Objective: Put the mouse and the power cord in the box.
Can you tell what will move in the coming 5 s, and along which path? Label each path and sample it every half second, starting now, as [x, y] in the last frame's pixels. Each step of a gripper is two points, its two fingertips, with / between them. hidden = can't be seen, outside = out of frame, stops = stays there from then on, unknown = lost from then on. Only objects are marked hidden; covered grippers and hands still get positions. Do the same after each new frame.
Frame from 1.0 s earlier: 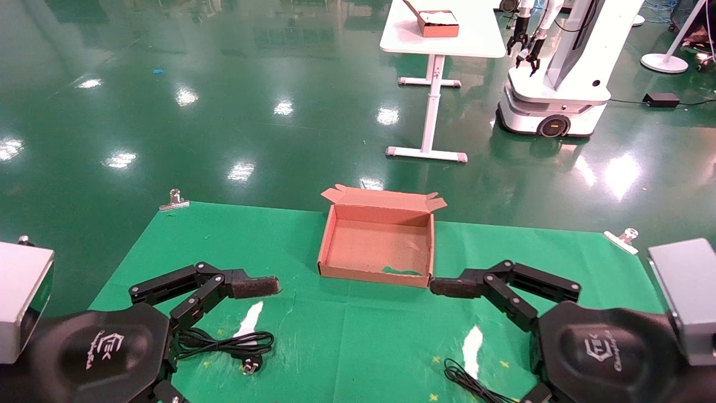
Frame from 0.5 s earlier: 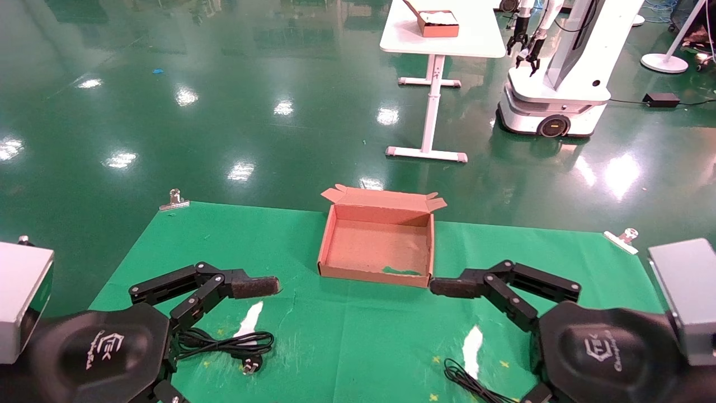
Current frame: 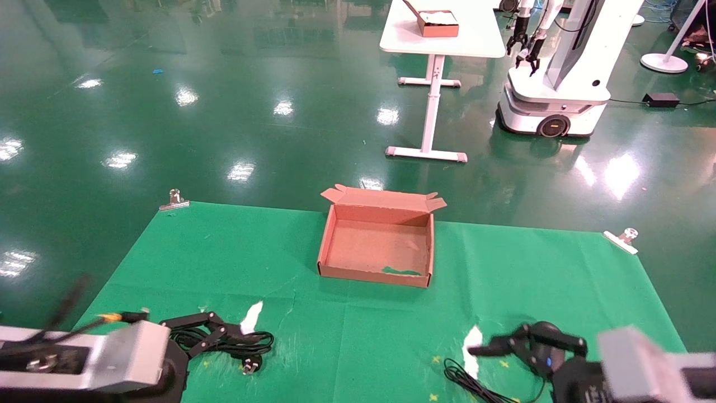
black wired mouse: [546, 347] [546, 347] [546, 347] [546, 347] [546, 347] [546, 347] [546, 347] [518, 295] [411, 257] [354, 255] [355, 255]
coiled black power cord: [222, 347] [222, 347] [222, 347] [222, 347] [222, 347] [221, 347] [220, 346] [261, 222] [264, 104] [265, 123] [308, 188]
robot's left gripper: outside/[259, 344] [220, 383]/[230, 333] [206, 369]/[216, 324] [198, 378]/[210, 332] [202, 373]/[212, 334] [208, 364]/[213, 342] [212, 353]/[213, 345] [255, 240]/[254, 236] [262, 98]/[260, 95] [239, 148]/[237, 144] [302, 189]/[301, 185]
robot's right gripper: outside/[473, 342] outside/[498, 354] outside/[492, 353] outside/[492, 358] [495, 401]/[490, 363] [490, 391]/[488, 373] [489, 378]/[488, 373] [507, 256]/[507, 254] [414, 187]/[415, 185] [384, 223]/[385, 221] [436, 186]/[439, 180]

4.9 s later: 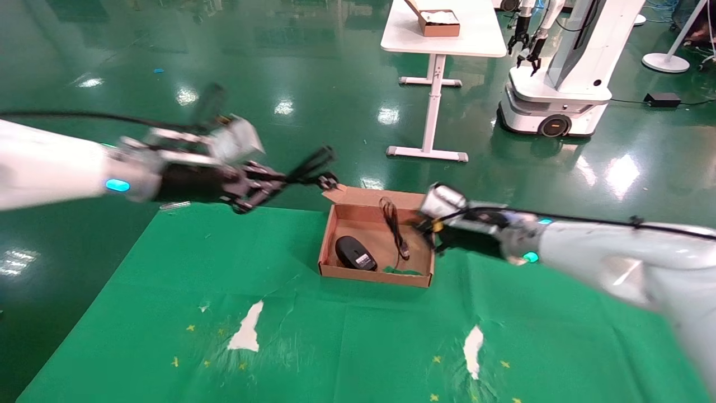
coiled black power cord: [288, 180] [390, 221] [409, 188] [384, 251] stops
robot's left gripper: [284, 182]/[283, 178] [365, 219]/[365, 214] [391, 198]/[391, 193] [392, 213]/[390, 202] [388, 250]/[378, 223] [367, 280]/[349, 234] [321, 326]/[307, 258] outside/[268, 302] stops
robot's right gripper: [419, 202]/[421, 198] [509, 135]/[516, 113] [579, 165]/[592, 109] [570, 179]/[586, 112] [527, 215]/[541, 148] [488, 259]/[500, 190] [457, 319]/[466, 240] [436, 387]/[442, 290] stops

